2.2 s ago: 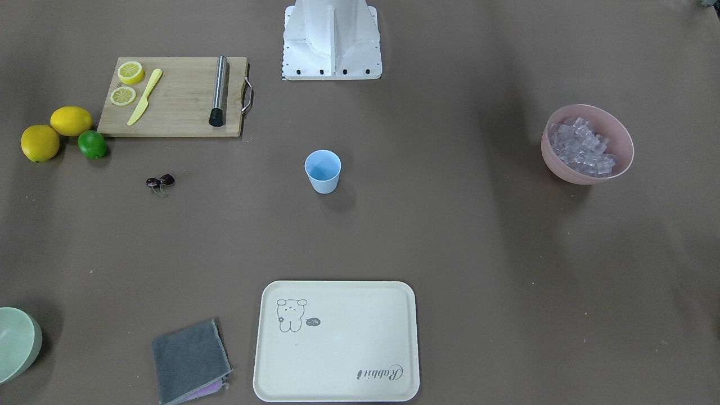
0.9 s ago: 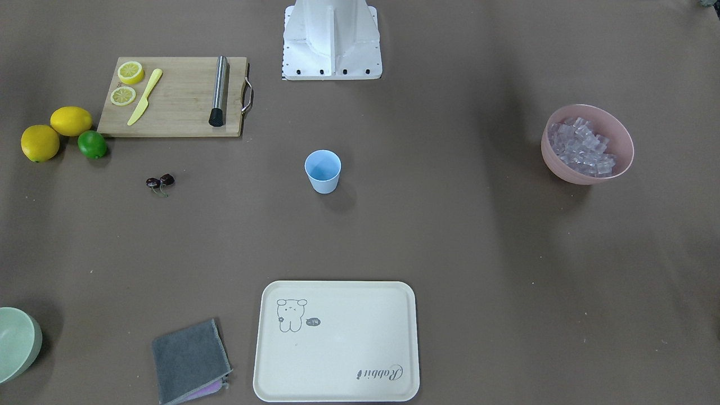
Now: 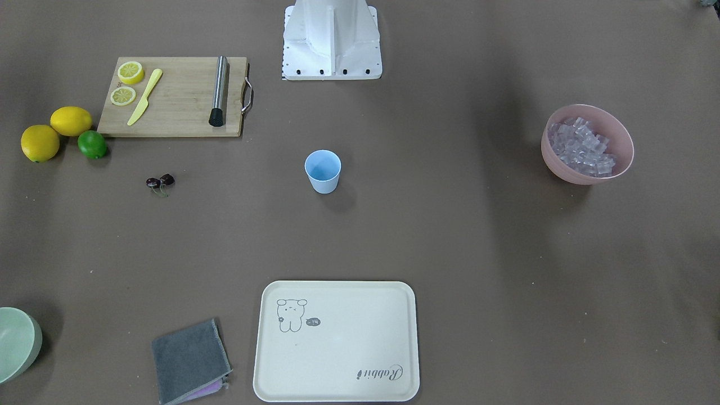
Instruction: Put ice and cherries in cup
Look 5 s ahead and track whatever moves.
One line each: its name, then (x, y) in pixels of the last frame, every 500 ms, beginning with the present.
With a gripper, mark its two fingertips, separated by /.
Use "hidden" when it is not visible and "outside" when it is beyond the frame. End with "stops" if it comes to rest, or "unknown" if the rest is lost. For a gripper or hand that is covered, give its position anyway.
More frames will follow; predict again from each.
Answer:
robot's left gripper: outside outside outside/(682, 132) (677, 141)/(639, 138) (644, 143)/(608, 142) (623, 143)/(587, 141) (620, 143)/(585, 142) (616, 144)/(582, 143) (612, 145)/(581, 144) stops

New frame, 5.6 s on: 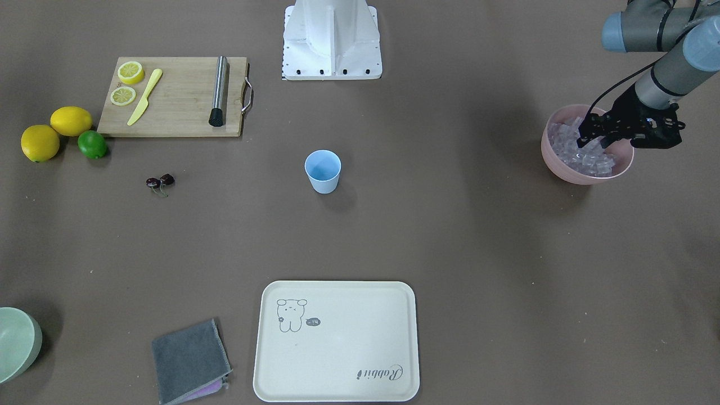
clear ice cube: (588, 145) (601, 144) (613, 143) (616, 147) (585, 158) (492, 162) (398, 166) (370, 166) (345, 165) (322, 164) hidden
robot's left gripper: (603, 144)/(579, 144) (597, 143)/(586, 142) (607, 142)/(595, 142) (630, 148)/(617, 147) (599, 161)/(587, 160) (494, 170)/(481, 169) (406, 169)/(392, 168) (356, 164)/(342, 162) (337, 172)/(323, 170) (329, 166)/(315, 164) (333, 165)/(309, 161)

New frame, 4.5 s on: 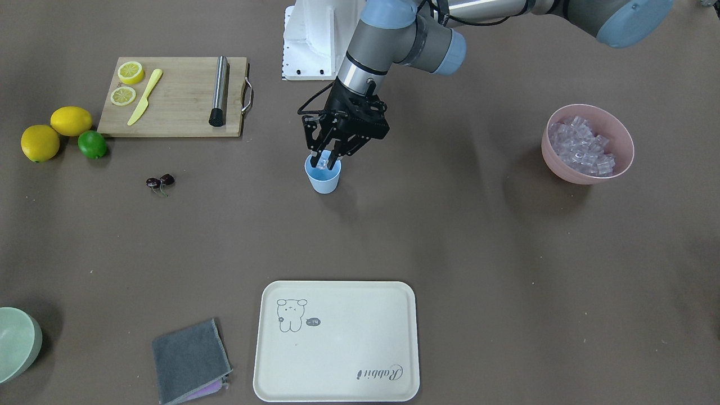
robot's left gripper: (329, 167)/(315, 164) (333, 165)/(310, 161) (352, 158)/(312, 152) (433, 149)/(392, 143) (534, 126)/(493, 121) (600, 111)/(559, 109) (605, 121)/(569, 115) (599, 122)/(566, 116) (597, 131)/(562, 124) stops

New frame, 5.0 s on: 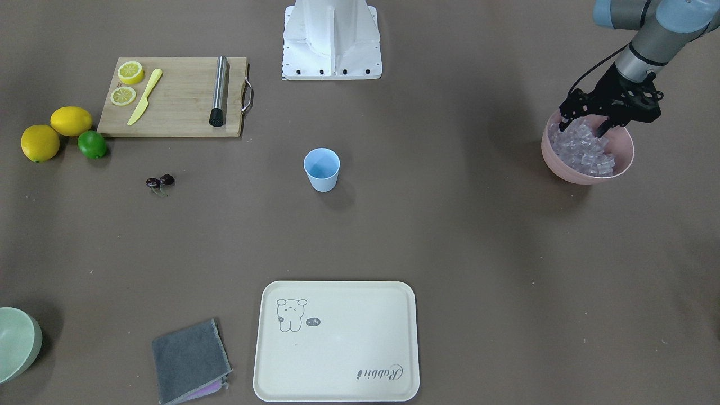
clear ice cube: (582, 133) (582, 133) (582, 133) (582, 133) (582, 133) (597, 129) (597, 132) (535, 159) (461, 177) (360, 168) hidden
robot's left gripper: (597, 135)/(562, 129) (596, 136)/(563, 130) (595, 136)/(564, 131) (588, 137)/(566, 133) (585, 136)/(572, 134) (594, 134)/(583, 132) (621, 130)/(611, 127) (593, 165)/(582, 162) (459, 183)/(447, 181) (362, 171)/(350, 169) (341, 166)/(329, 164)

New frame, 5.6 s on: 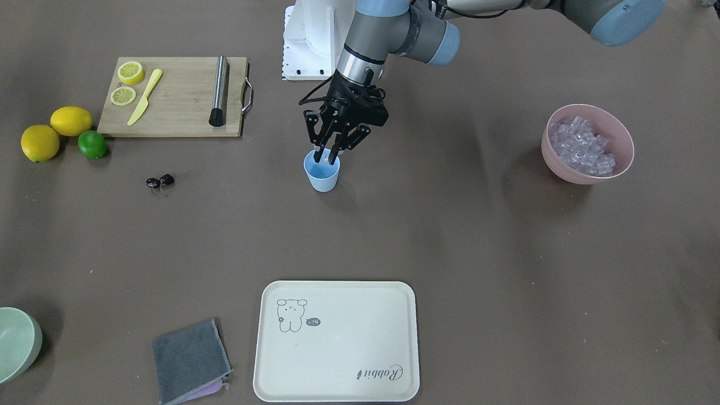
robot's left gripper: (330, 162)/(318, 160) (349, 161)/(311, 155) (427, 164)/(386, 160) (539, 144)/(495, 140) (599, 131)/(558, 121) (614, 127)/(578, 115) (615, 127)/(583, 117) (603, 127)/(578, 118) (596, 128)/(574, 120) (591, 128)/(570, 121) (585, 127)/(577, 124)

